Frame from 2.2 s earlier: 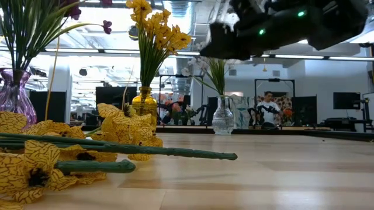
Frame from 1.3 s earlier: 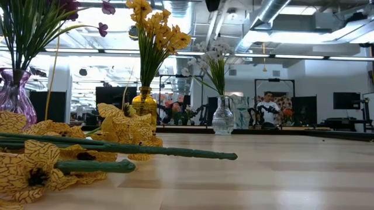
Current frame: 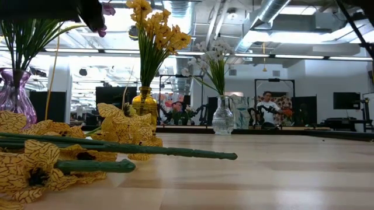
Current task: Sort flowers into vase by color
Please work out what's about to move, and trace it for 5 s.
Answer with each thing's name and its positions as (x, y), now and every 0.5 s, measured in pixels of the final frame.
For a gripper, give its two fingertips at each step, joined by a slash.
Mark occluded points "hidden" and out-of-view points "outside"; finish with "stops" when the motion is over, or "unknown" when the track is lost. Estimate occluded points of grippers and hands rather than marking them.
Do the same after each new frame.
white flower bunch: (76, 146) (76, 146) (76, 146) (77, 146) (83, 147) (85, 133) (93, 74) (144, 24) (76, 21) (131, 41) (184, 40)
yellow flower bunch: (67, 152) (67, 152) (67, 152) (68, 152) (72, 153) stops
flower bunch with thick green stem: (64, 166) (64, 166) (64, 166) (65, 166) (71, 167) (73, 173) (73, 178) stops
robot's left gripper: (75, 18)/(70, 7) (74, 20)/(69, 10) (74, 20)/(69, 10) (74, 21)/(69, 10) (74, 21)/(69, 11) (74, 21)/(69, 11) (74, 21)/(69, 11) (74, 21)/(69, 11) (74, 22)/(69, 12) (74, 25)/(70, 15) (74, 25)/(70, 15)
robot's right gripper: outside outside outside outside outside outside outside outside (140, 30)/(138, 32) (209, 37)/(206, 39) (230, 44)/(229, 45)

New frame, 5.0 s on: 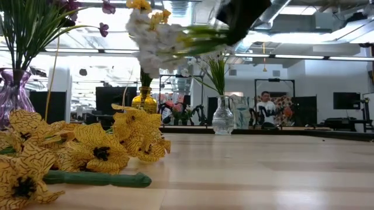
white flower bunch: (184, 40) (231, 22) (244, 17) (230, 25) (220, 30) (216, 37) (213, 46) (209, 55) (210, 63) (212, 62) (217, 60)
robot's right gripper: (230, 44)/(229, 45) (236, 33)/(237, 33) (242, 25)/(243, 26) (228, 34)/(229, 34) (219, 39)/(220, 39) (217, 45)/(218, 46) (210, 52)/(211, 52) (206, 58)/(207, 58) (205, 67)/(207, 67) (208, 65)/(210, 65) (214, 62)/(216, 62)

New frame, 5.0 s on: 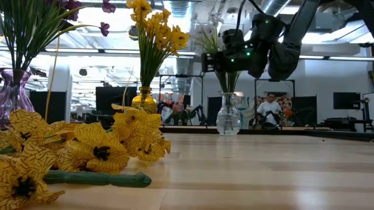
white flower bunch: (217, 60) (215, 65) (218, 69) (219, 70) (218, 70) (217, 70) (217, 69) stops
robot's right gripper: (214, 62)/(216, 62) (213, 68)/(215, 68) (216, 78)/(218, 78) (216, 78)/(218, 78) (214, 77)/(216, 77) (211, 77)/(218, 76) (209, 77)/(216, 76) (207, 77)/(217, 76) (204, 73)/(215, 71) (201, 69)/(212, 66) (201, 68)/(211, 63)

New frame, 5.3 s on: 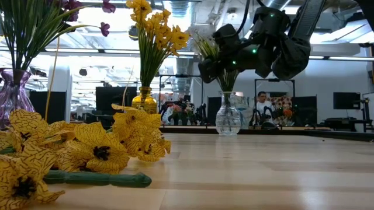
robot's left gripper: (75, 31)/(73, 22) (75, 31)/(73, 22) (75, 31)/(73, 22) (75, 31)/(73, 22) (75, 30)/(73, 22) (78, 21)/(76, 12) outside outside (51, 21)/(45, 9) (55, 28)/(49, 17) (55, 28)/(50, 18)
robot's right gripper: (202, 64)/(212, 58) (202, 60)/(213, 55) (207, 63)/(218, 58) (208, 58)/(219, 52) (209, 57)/(222, 50) (211, 52)/(225, 46) (202, 26)/(217, 29) (161, 14)/(175, 26) outside/(143, 18) outside/(139, 8) outside

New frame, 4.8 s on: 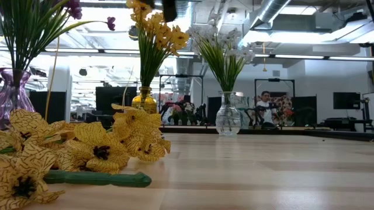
yellow flower bunch: (75, 152) (75, 152) (75, 152) (75, 152) (76, 152) (79, 152) (85, 146) (110, 132) (146, 121) (183, 111) (222, 111)
flower bunch with thick green stem: (73, 178) (73, 178) (73, 178) (73, 178) (74, 177) (79, 172) (83, 166) (88, 159) (91, 156) (93, 153) (93, 158)
robot's right gripper: outside (8, 22)/(50, 41) (13, 70)/(57, 88) outside/(42, 125) outside/(52, 152) (15, 172)/(55, 168) (38, 167)/(44, 167) (82, 129)/(86, 129) (142, 110)/(145, 110) (174, 113)/(176, 113) (211, 116)/(212, 115)

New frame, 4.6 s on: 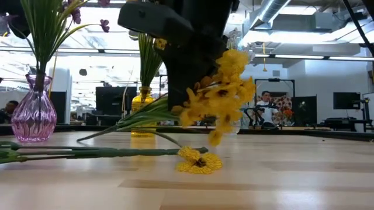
yellow flower bunch: (190, 109) (220, 110) (201, 107) (148, 100) (127, 89) (112, 76) (105, 70) (107, 71) (109, 71) (105, 66) (106, 65)
robot's left gripper: (55, 29)/(51, 19) (55, 29)/(51, 19) (60, 27)/(57, 18) (76, 42)/(72, 34) (76, 43)/(70, 37) (72, 46)/(65, 42) (70, 49)/(62, 45) (78, 45)/(72, 42) (84, 37)/(82, 35) (85, 43)/(81, 43) (79, 50)/(74, 49)
robot's right gripper: (176, 114)/(178, 113) (218, 114)/(219, 113) (190, 111)/(192, 110) (138, 99)/(141, 99) (118, 84)/(120, 84) (103, 71)/(105, 72) (96, 64)/(98, 65) (101, 67)/(103, 68) (103, 68)/(105, 69) (100, 61)/(102, 62) (99, 60)/(101, 61)

